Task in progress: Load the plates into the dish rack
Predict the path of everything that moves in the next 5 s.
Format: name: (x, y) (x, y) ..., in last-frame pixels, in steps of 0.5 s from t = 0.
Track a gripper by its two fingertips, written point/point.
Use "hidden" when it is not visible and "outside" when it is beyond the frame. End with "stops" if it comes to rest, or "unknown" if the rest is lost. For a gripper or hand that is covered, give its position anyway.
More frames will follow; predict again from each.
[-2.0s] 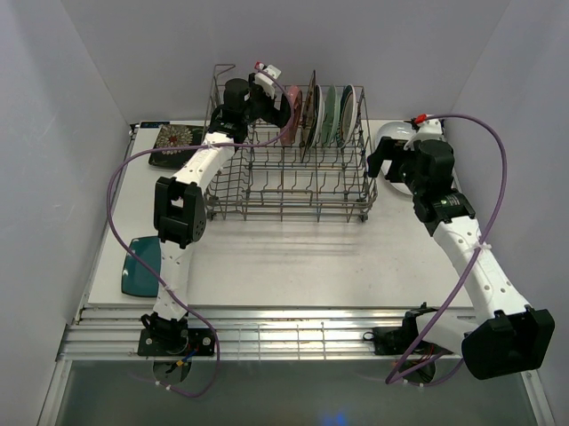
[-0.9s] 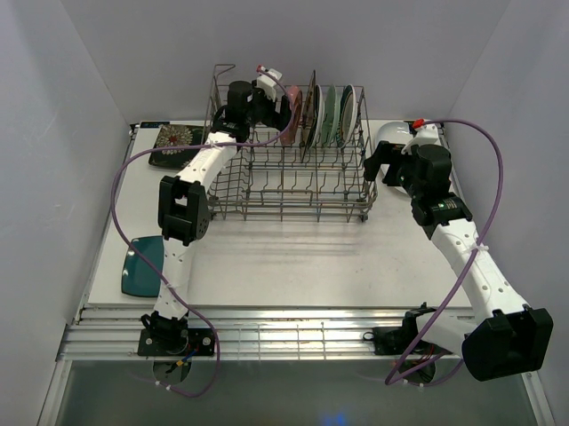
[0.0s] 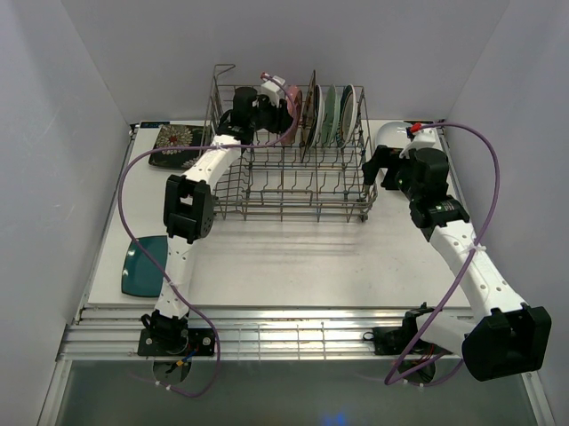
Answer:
pink round plate: (291, 115) (292, 115) (293, 114) (294, 113) (294, 112) (294, 112) (292, 99) (272, 60) (264, 66) (265, 75) (270, 82)
robot's left gripper: (285, 117)/(293, 121) (291, 119)/(295, 121) (292, 116)/(297, 118) (294, 111)/(298, 112) (292, 109)/(297, 111) (293, 110)/(297, 112) (291, 106)/(296, 108) (274, 49)/(279, 51) (266, 45)/(271, 46) (265, 51)/(270, 51) (269, 60)/(273, 58)

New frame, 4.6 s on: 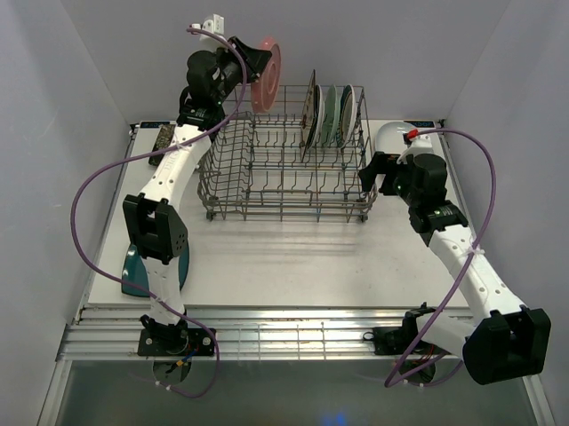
pink round plate: (266, 75) (272, 84) (278, 93) (284, 100) (285, 103) (285, 106) (285, 107) (285, 112) (285, 117) stops
robot's left gripper: (265, 53)/(270, 52) (273, 63)/(277, 61) (281, 75)/(285, 73) (283, 76)/(287, 74) (285, 83)/(288, 80) (284, 85)/(288, 83) (283, 85)/(287, 83) (280, 87)/(284, 85) (283, 97)/(287, 95) (281, 94)/(292, 89) (282, 93)/(295, 87)

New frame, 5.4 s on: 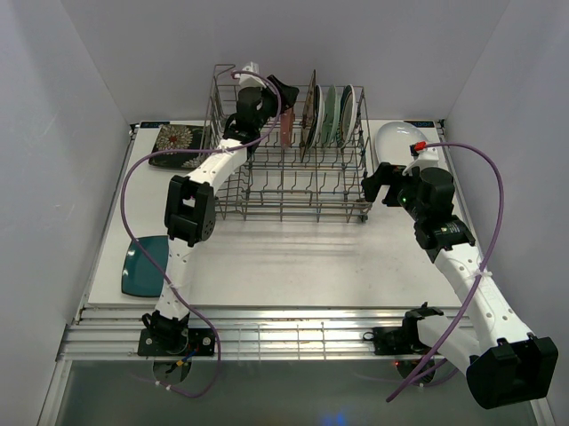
robot's left gripper: (284, 97)/(298, 90) (275, 85)/(299, 81) (257, 82)/(284, 82) (212, 81)/(247, 88) (193, 114)/(230, 125) (201, 131)/(235, 145) (200, 139)/(234, 154) (203, 142)/(236, 157) stops
robot's right gripper: (363, 181)/(391, 182) (363, 181)/(391, 182) (365, 183)/(394, 186) (374, 182)/(402, 191) (390, 183)/(412, 200) (411, 190)/(424, 215) (409, 185)/(418, 209) (407, 182)/(413, 206) (411, 181)/(412, 204) (412, 180)/(412, 199) (413, 186)/(412, 195)

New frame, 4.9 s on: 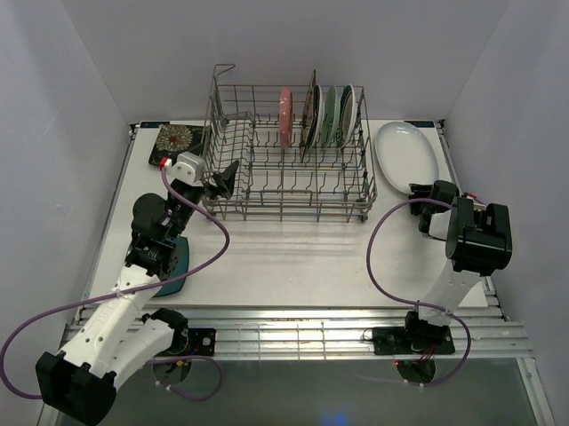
white oval platter: (406, 158) (407, 161) (408, 166) (418, 174) (425, 185) (427, 182) (428, 179) (432, 173) (435, 174) (440, 173) (447, 172)
robot's left gripper: (204, 144)/(237, 159) (204, 144)/(237, 160) (205, 144)/(238, 160) (208, 145)/(240, 162) (229, 154)/(256, 179) (296, 174)/(312, 209) (346, 176)/(354, 211) (375, 190)/(375, 223) (408, 178)/(406, 208) (428, 203)/(422, 230) (438, 202)/(437, 211)
robot's right gripper: (412, 184)/(412, 196) (414, 194)/(414, 195) (420, 199)/(420, 201) (431, 204)/(432, 205) (442, 214)/(442, 216) (452, 202)/(454, 204) (461, 198)/(462, 199) (467, 193)/(468, 194) (471, 189)/(472, 191) (480, 189)/(482, 191) (483, 190)/(485, 191)

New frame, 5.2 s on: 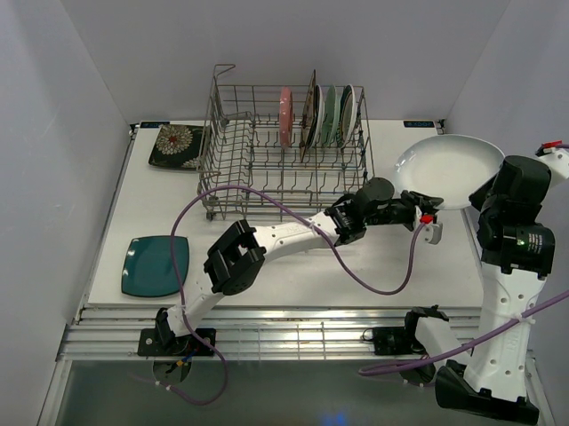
white oval platter: (450, 172) (454, 162) (445, 149) (424, 134) (404, 127) (387, 132) (371, 137) (363, 142) (358, 144) (356, 148) (356, 150)
robot's left gripper: (443, 203)/(442, 207) (448, 194)/(448, 198) (443, 182)/(444, 185) (430, 170)/(431, 174) (399, 147)/(401, 150) (381, 153)/(384, 155) (378, 161)/(380, 163) (374, 163)/(376, 165) (367, 161)/(370, 163) (365, 166)/(367, 168) (365, 166)/(369, 169)
robot's right gripper: (487, 189)/(489, 190) (492, 179)/(494, 180) (485, 161)/(487, 162) (470, 147)/(473, 149) (422, 116)/(426, 117) (397, 114)/(402, 115) (389, 121)/(394, 121) (380, 122)/(385, 122) (369, 118)/(374, 118) (367, 123)/(372, 123) (370, 123)/(375, 123)

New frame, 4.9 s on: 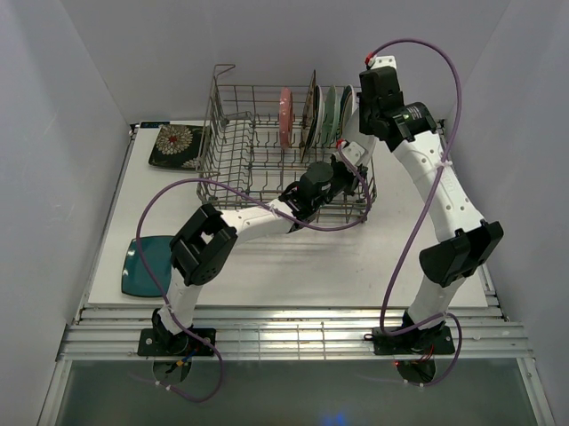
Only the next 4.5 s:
robot's left gripper: (365, 166)/(367, 168) (368, 160)/(382, 172) (365, 154)/(387, 173) (363, 152)/(386, 172) (339, 153)/(364, 175) (272, 141)/(301, 160) (211, 131)/(248, 143) (154, 130)/(189, 133) (160, 132)/(191, 135) (173, 138)/(201, 139)
robot's right gripper: (369, 122)/(374, 122) (370, 123)/(378, 123) (356, 119)/(387, 119) (356, 114)/(390, 114) (368, 123)/(403, 124) (377, 175)/(403, 177) (370, 200)/(393, 203) (374, 191)/(393, 195) (370, 191)/(387, 195) (370, 190)/(380, 192)

